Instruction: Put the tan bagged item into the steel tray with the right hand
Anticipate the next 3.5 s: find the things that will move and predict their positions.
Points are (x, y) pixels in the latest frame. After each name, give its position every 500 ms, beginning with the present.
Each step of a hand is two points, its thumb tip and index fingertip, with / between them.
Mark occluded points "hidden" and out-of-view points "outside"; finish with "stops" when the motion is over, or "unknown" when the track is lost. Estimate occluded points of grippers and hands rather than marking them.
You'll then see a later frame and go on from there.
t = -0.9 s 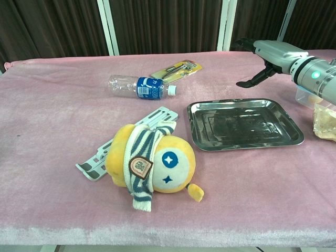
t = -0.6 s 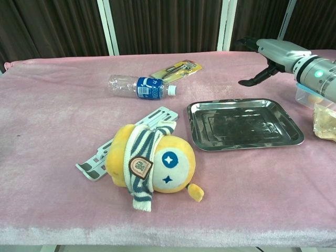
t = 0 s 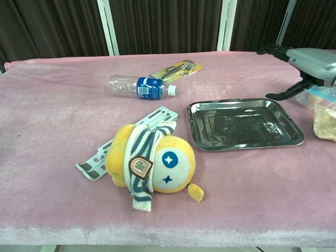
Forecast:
tan bagged item: (332, 123) (332, 123) (332, 123) (331, 124) (334, 124) (335, 128) (293, 97) (238, 117)
clear plastic container with blue lid: (321, 92) (321, 92) (321, 92) (321, 92) (324, 90) (333, 96) (326, 93) (322, 92)
right robot hand: (266, 96)/(257, 52) (328, 119)/(309, 65) outside (328, 102)/(335, 75) (332, 104)/(335, 83) outside (287, 95)/(270, 78) (255, 103)/(241, 50)

